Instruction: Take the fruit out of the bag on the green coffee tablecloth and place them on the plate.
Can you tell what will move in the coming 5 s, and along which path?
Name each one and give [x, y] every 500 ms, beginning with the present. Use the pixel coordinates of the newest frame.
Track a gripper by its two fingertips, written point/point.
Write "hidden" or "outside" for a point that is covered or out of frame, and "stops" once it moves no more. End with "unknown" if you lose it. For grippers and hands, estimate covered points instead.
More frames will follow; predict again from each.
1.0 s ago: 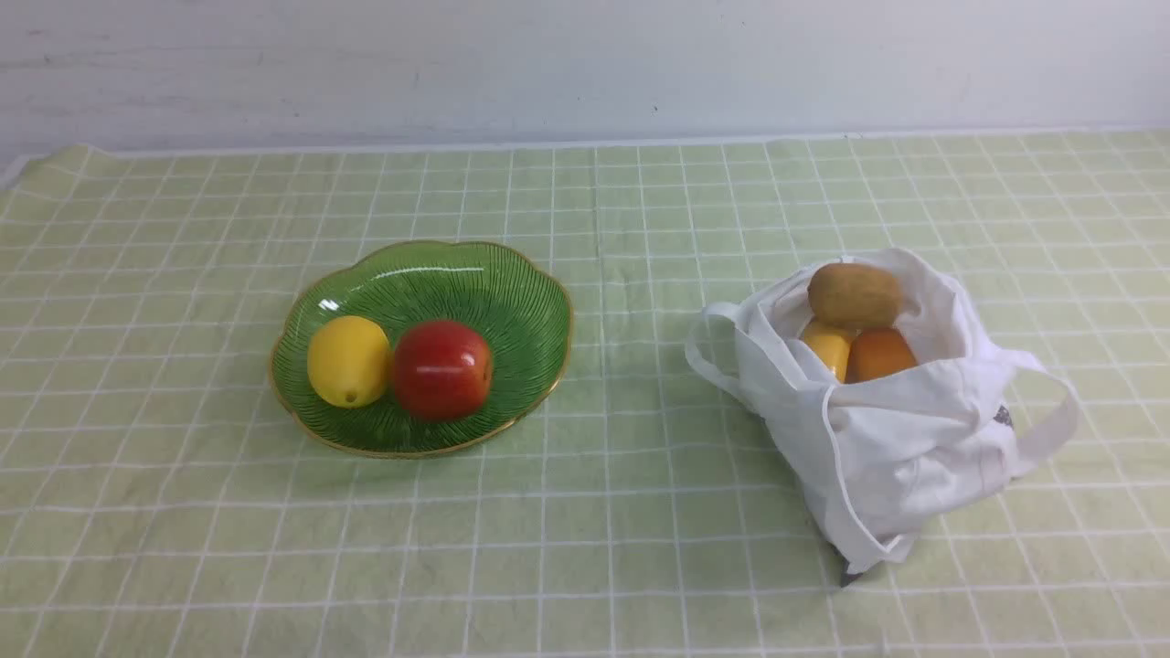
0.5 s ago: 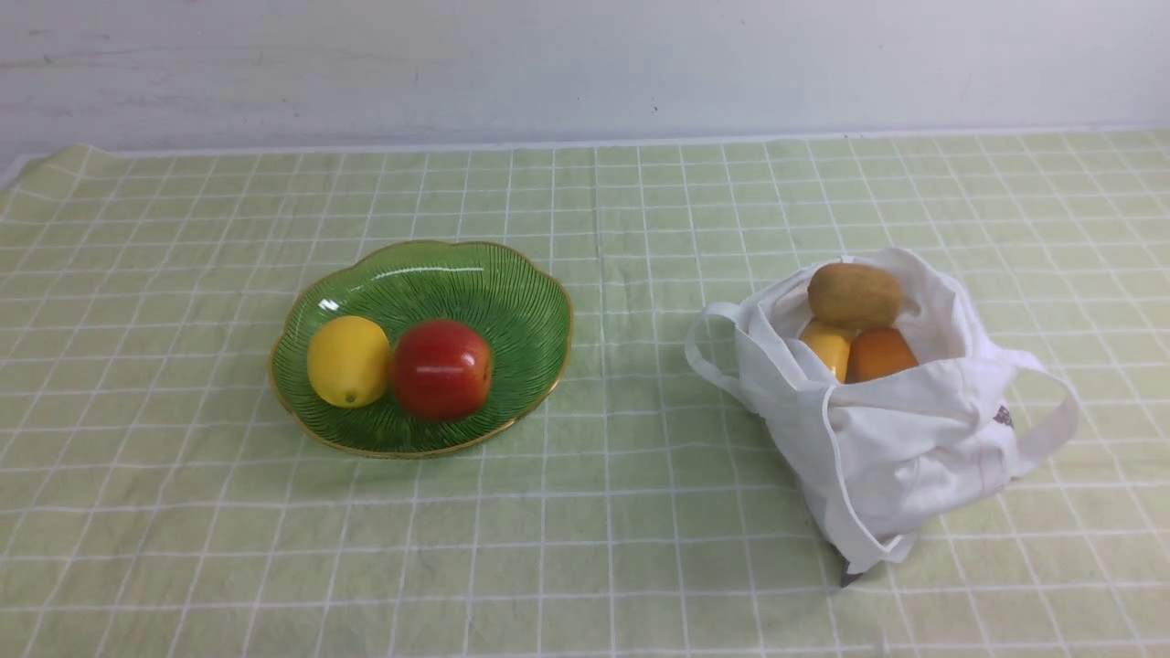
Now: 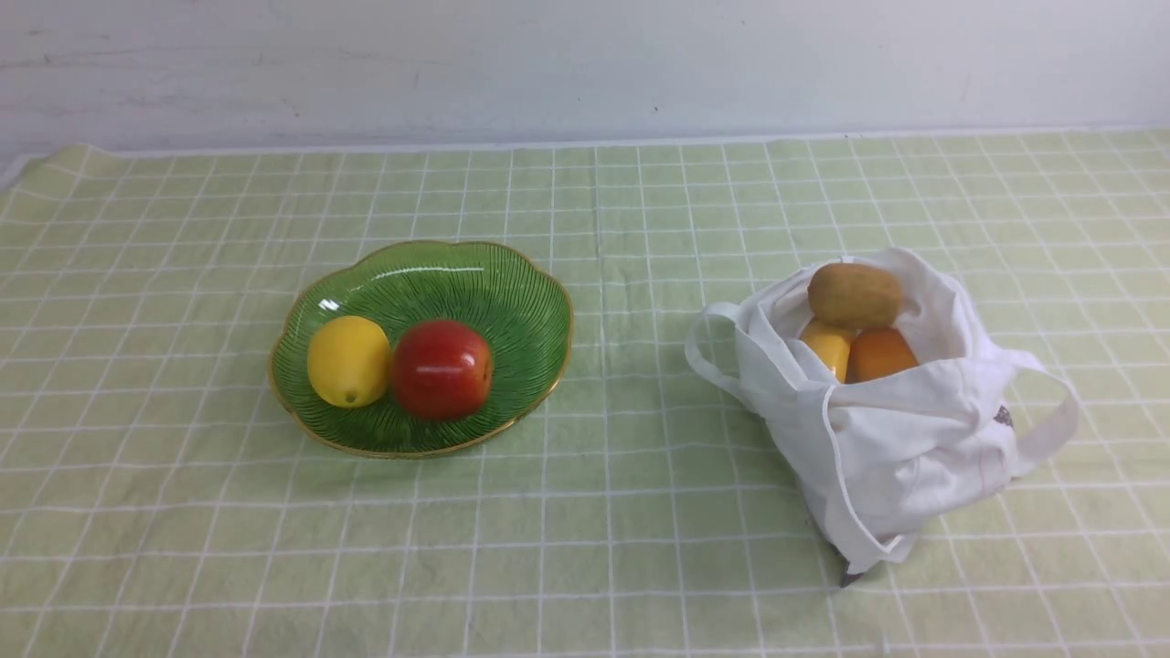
brown kiwi: [856, 296] [856, 296] [856, 296] [856, 296] [856, 296] [849, 296] [837, 295] [832, 274] [733, 209] [550, 191] [507, 272]
robot's right gripper: outside outside outside outside [1022, 212]/[1023, 212] [854, 294]/[880, 259] [828, 324]/[863, 258] [848, 328]/[870, 285] [756, 232]/[790, 200] [499, 278]/[541, 256] [494, 307]/[539, 293]

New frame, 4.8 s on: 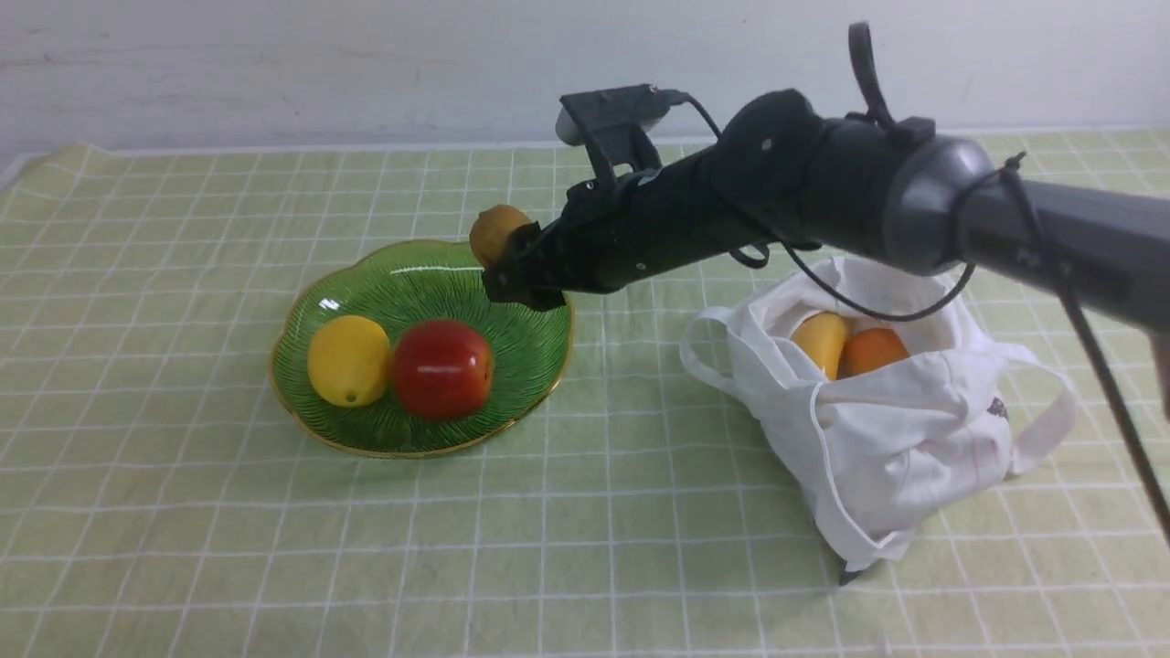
brown kiwi: [505, 239] [511, 320] [478, 338] [453, 340] stops
red apple: [441, 369] [433, 375] [425, 385] stops
robot's right gripper: [493, 286]/[538, 269] [492, 321]/[547, 310] [500, 298]/[550, 282] outside outside outside outside outside outside stops

